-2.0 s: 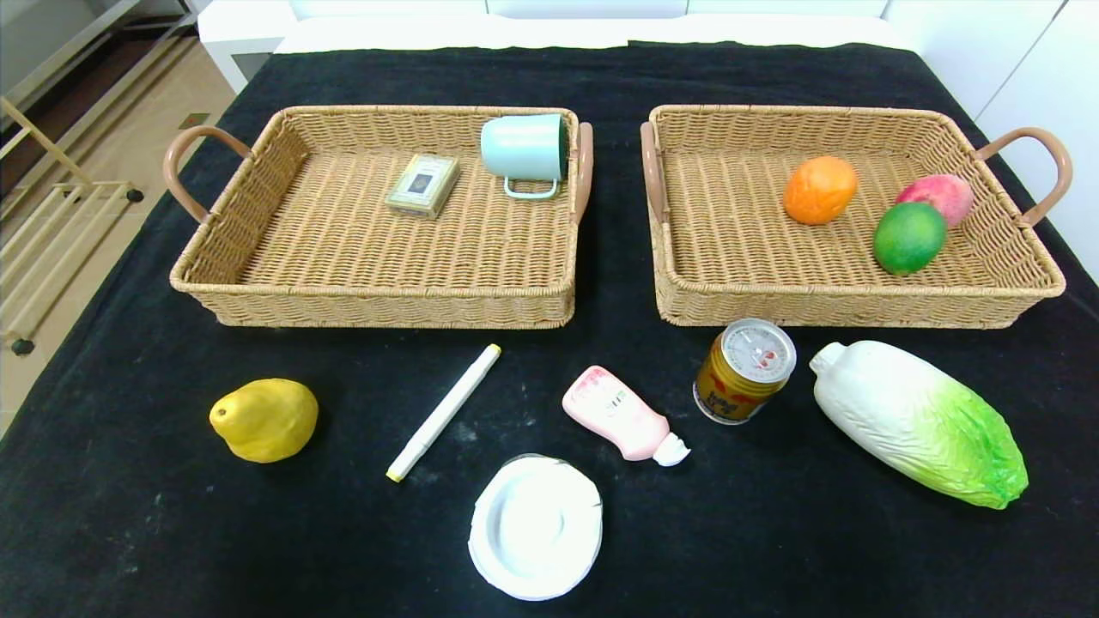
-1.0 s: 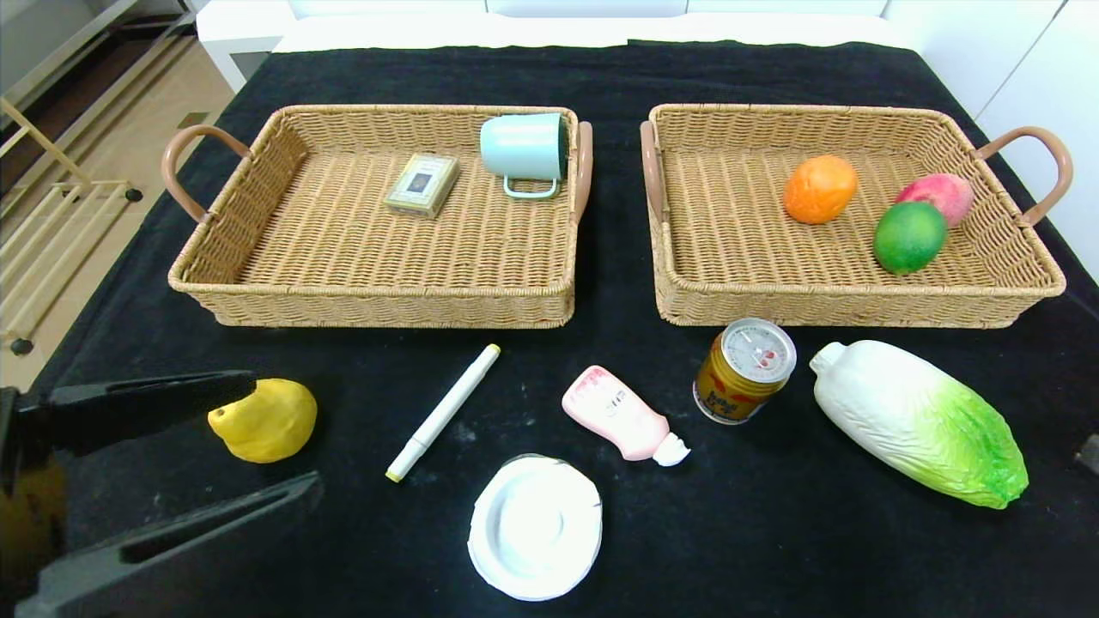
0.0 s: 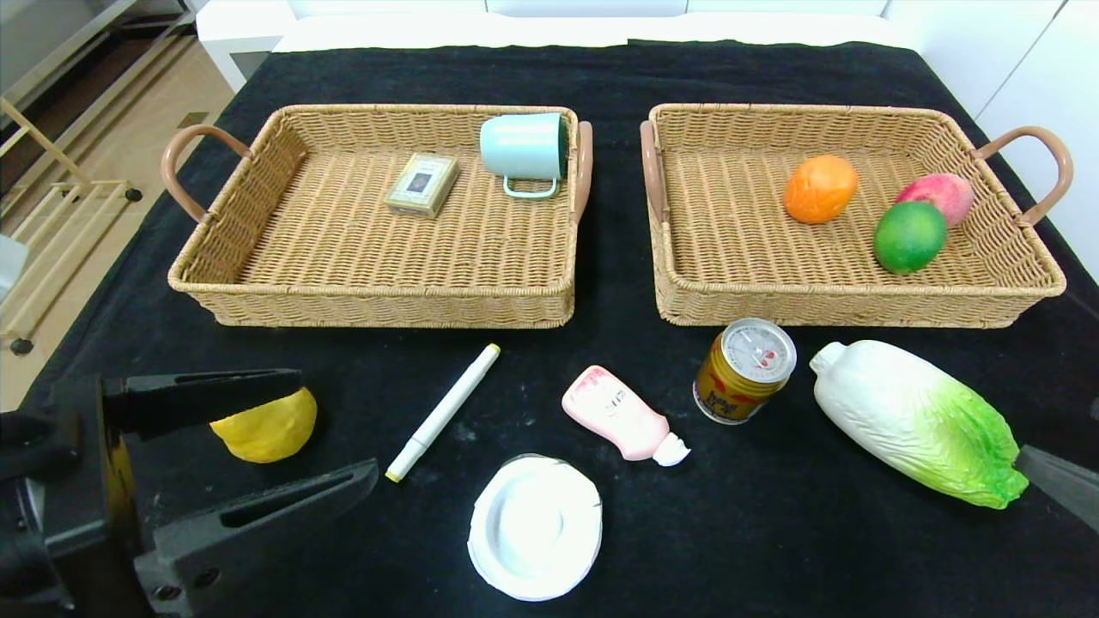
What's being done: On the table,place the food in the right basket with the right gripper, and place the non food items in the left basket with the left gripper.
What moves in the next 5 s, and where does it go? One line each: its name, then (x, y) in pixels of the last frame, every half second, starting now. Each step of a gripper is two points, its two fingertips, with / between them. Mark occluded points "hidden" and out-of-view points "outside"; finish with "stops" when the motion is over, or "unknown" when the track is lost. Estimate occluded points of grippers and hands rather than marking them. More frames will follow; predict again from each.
robot's left gripper: (297, 383)/(361, 476) (287, 385)/(350, 481) (286, 387)/(349, 484) (283, 386)/(346, 483) (273, 384)/(338, 473) (272, 385)/(338, 475) (270, 387)/(336, 481) (273, 394)/(338, 493) (276, 397)/(340, 498) (279, 401)/(343, 507) (281, 404)/(345, 511)
robot's right gripper: (1028, 456)/outside (1039, 480)/outside (1015, 441)/outside (972, 421)/(1057, 356) (928, 424)/(1005, 361) (916, 419)/(993, 355) (902, 423)/(976, 359) (892, 430)/(964, 368) (888, 437)/(958, 377) (885, 442)/(954, 383) (892, 441)/(946, 394)

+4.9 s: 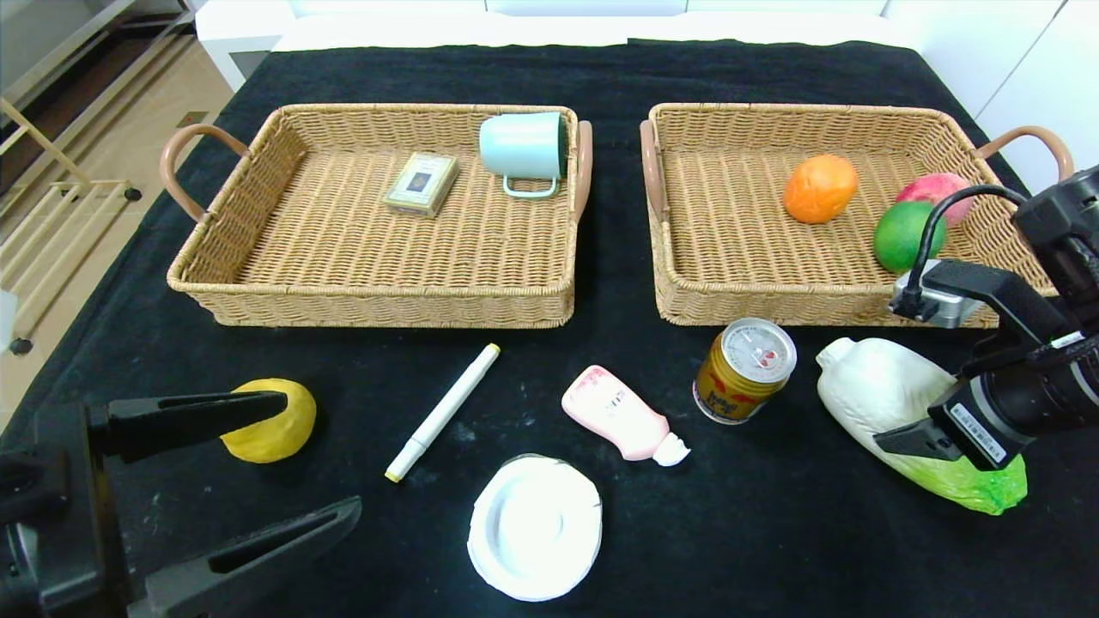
toy napa cabbage: (920, 424) (922, 426) (937, 395) (943, 335) (914, 217) (850, 146) (806, 137) (778, 154) (755, 176) (737, 194) (738, 194)
robot's right gripper: (891, 441)/(946, 393) (893, 441)/(947, 395) (915, 416)/(971, 370) (927, 354)/(993, 316) (886, 229)/(960, 210) (814, 163)/(888, 150) (773, 150)/(845, 139) (760, 157)/(834, 145) (753, 161)/(840, 146) (752, 182)/(843, 163) (763, 242)/(863, 228)

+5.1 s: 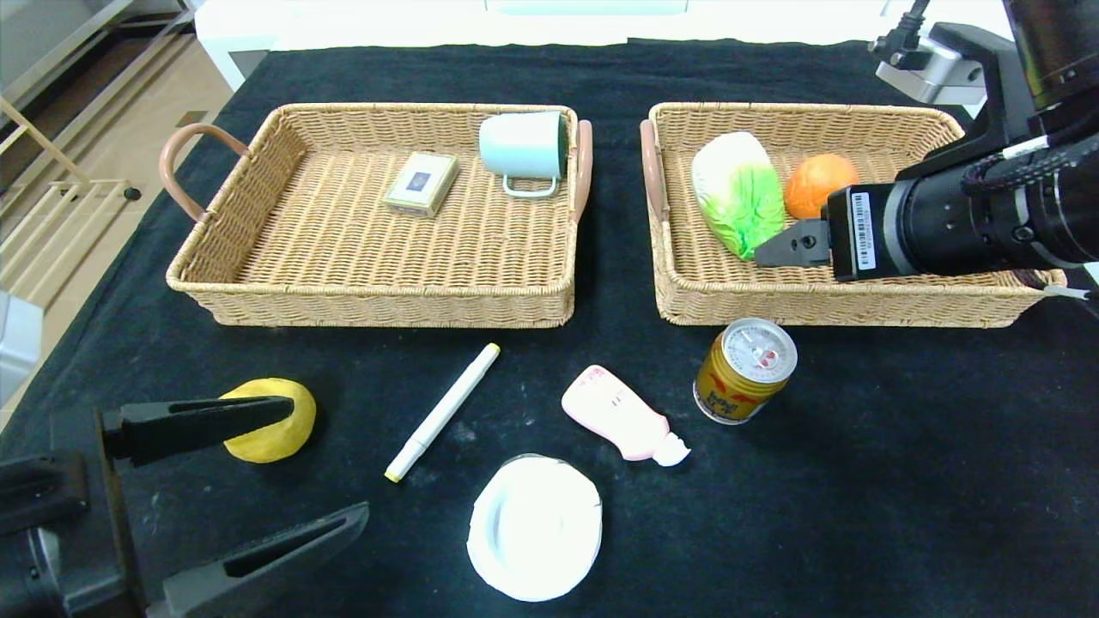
gold drink can: (744, 371) (744, 371) (744, 371) (744, 371) (744, 371) (746, 372) (748, 373) (756, 365) (769, 353) (809, 323) (866, 260)
robot's right gripper: (764, 255)/(869, 247) (729, 307)/(841, 305) (709, 331)/(825, 333) (708, 342)/(817, 346) (697, 356)/(802, 361) (694, 365)/(796, 370) (710, 369)/(782, 373) (708, 372)/(779, 376) (715, 352)/(791, 356) (750, 319)/(830, 321) (814, 246)/(898, 249)

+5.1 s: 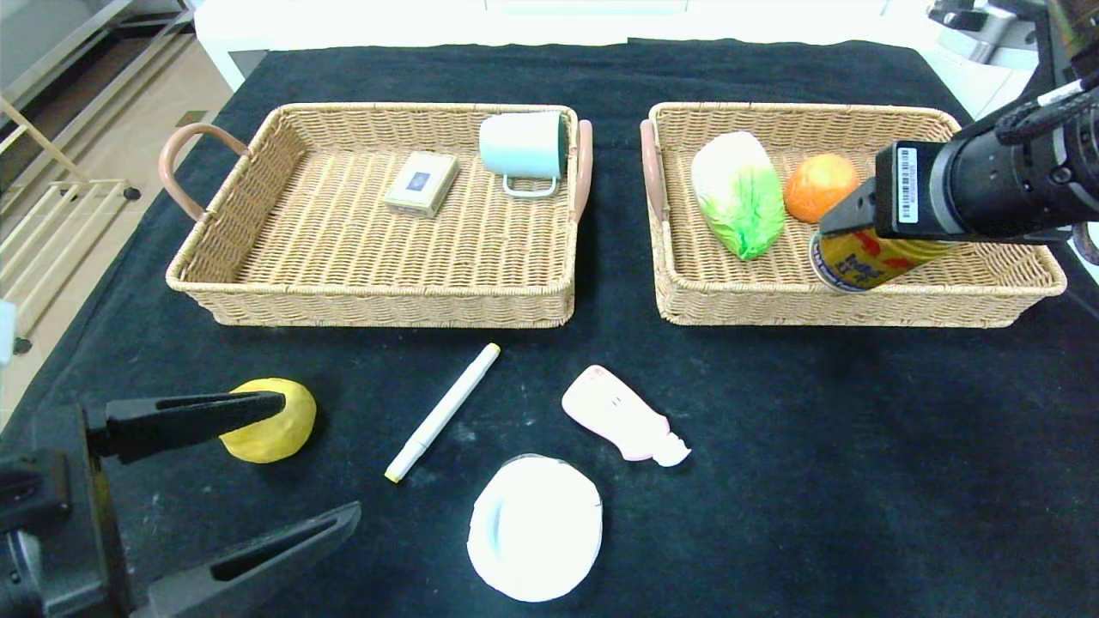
gold drink can: (881, 240) (900, 216) (887, 215) (875, 212) (864, 209) (855, 206) stops
robot's left gripper: (279, 405)/(344, 516) (276, 403)/(342, 514) (277, 403)/(343, 514) (277, 404)/(343, 514) (277, 404)/(343, 515) (280, 404)/(346, 513) (273, 395)/(343, 501) (258, 386)/(337, 483) (218, 366)/(307, 455) (285, 338)/(381, 411) (359, 347)/(446, 416)
robot's right gripper: (831, 226)/(914, 230) (858, 196)/(939, 204) (848, 196)/(923, 205) (835, 197)/(914, 205) (824, 193)/(918, 203) (825, 213)/(929, 220) (795, 289)/(883, 278) (784, 448)/(844, 375) (782, 473)/(840, 392) (803, 456)/(859, 378) (819, 440)/(877, 365)

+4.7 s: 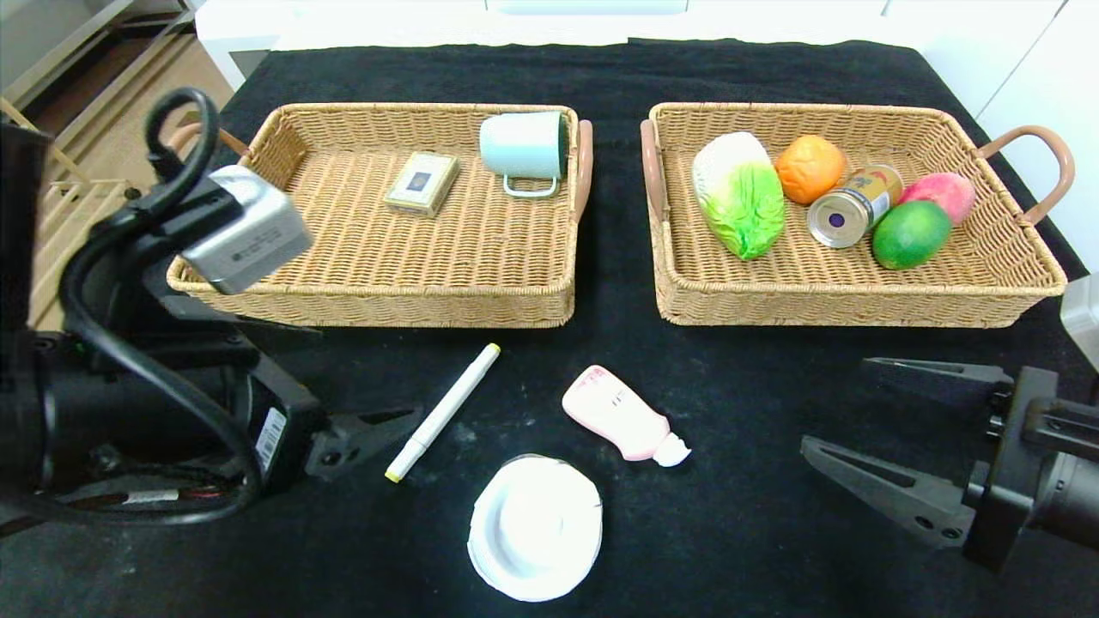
white marker with yellow ends: (443, 412) (443, 412) (442, 412) (438, 411) (434, 409) (430, 408) (429, 407) (425, 400) (414, 370) (403, 289) (413, 217)
robot's left gripper: (312, 339)/(405, 411) (378, 348)/(461, 412) (398, 354)/(477, 404) (406, 358)/(483, 406) (416, 366)/(471, 401) (437, 384)/(447, 391) (439, 385)/(449, 391) (437, 380)/(447, 387) (422, 353)/(433, 360) (404, 267)/(418, 272) (405, 188)/(420, 190)
robot's right gripper: (813, 445)/(871, 369) (822, 436)/(880, 362) (825, 430)/(884, 358) (828, 423)/(888, 354) (828, 421)/(889, 352) (828, 420)/(889, 352) (831, 417)/(891, 350) stops

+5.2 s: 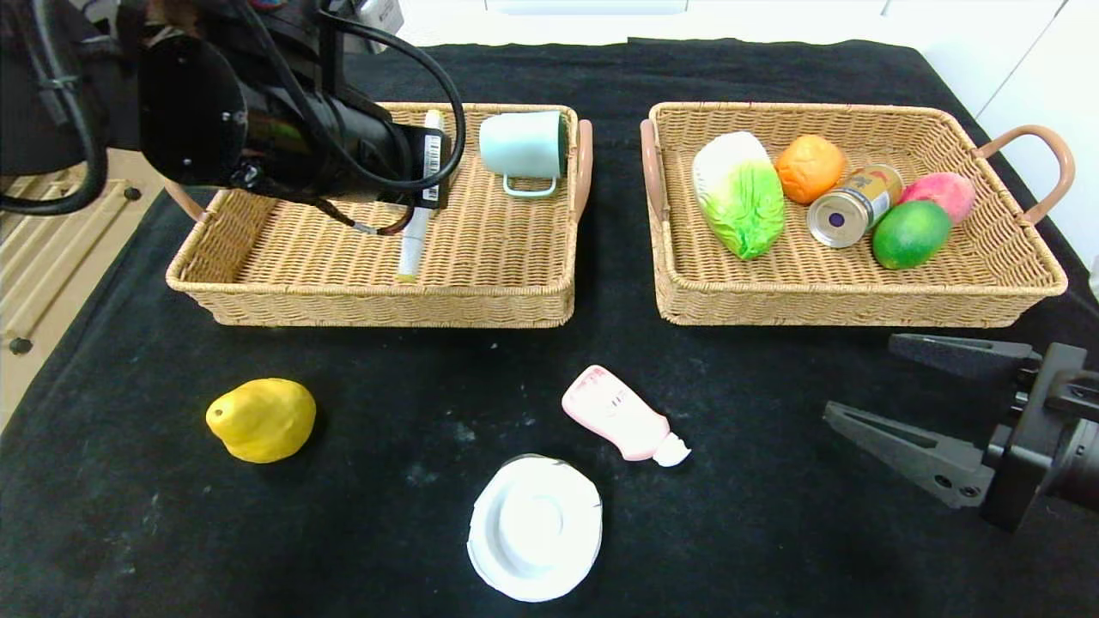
white marker with yellow ends: (421, 194) (432, 185) (436, 199) (436, 216) stops
robot's left gripper: (413, 175)/(427, 177) (425, 168)/(438, 169) (418, 174)/(453, 177) (399, 172)/(468, 177) (390, 186)/(477, 196) (404, 285)/(502, 309) (399, 369)/(500, 413) (412, 432)/(508, 493) (428, 446)/(520, 507) (448, 458)/(513, 502) (477, 483)/(483, 487)

